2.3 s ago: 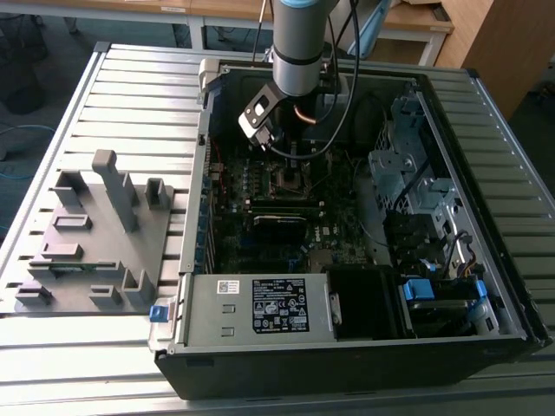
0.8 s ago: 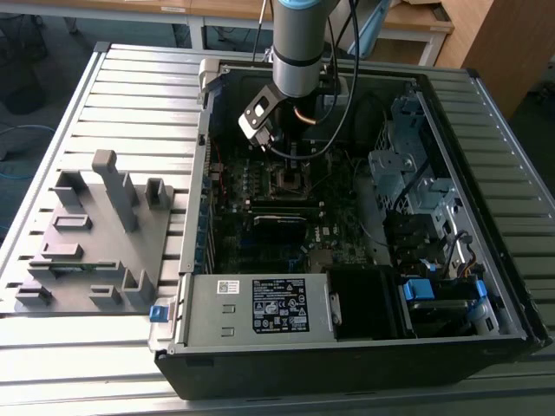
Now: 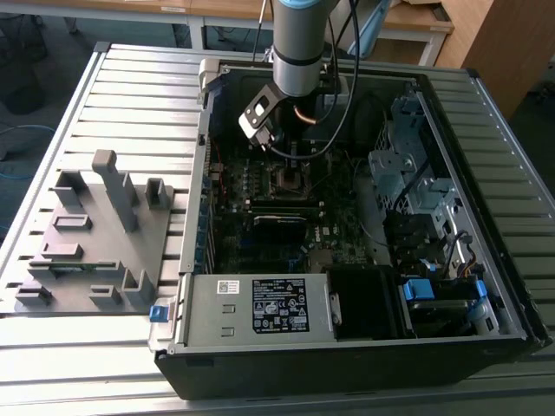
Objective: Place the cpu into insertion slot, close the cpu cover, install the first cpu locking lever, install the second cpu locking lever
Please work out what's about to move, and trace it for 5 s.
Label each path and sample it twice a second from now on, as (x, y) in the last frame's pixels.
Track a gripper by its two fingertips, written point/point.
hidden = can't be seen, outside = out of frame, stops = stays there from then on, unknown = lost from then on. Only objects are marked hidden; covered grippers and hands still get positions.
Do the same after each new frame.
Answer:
black robot gripper: (290, 180)/(290, 173) (290, 177)/(290, 170) (290, 173)/(290, 166) (290, 172)/(290, 165) (290, 171)/(290, 165) (290, 171)/(290, 164) (290, 170)/(290, 163) (290, 169)/(291, 162) (290, 165)/(291, 158) stops

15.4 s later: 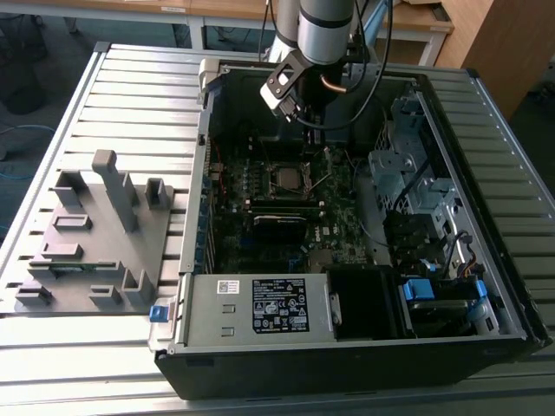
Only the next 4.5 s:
black robot gripper: (310, 158)/(310, 151) (311, 158)/(312, 151) (313, 158)/(313, 151) (314, 157)/(315, 150) (315, 155)/(316, 148) (316, 153)/(317, 146) (316, 153)/(317, 146) (319, 153)/(320, 146) (322, 153)/(323, 146) (324, 153)/(325, 146)

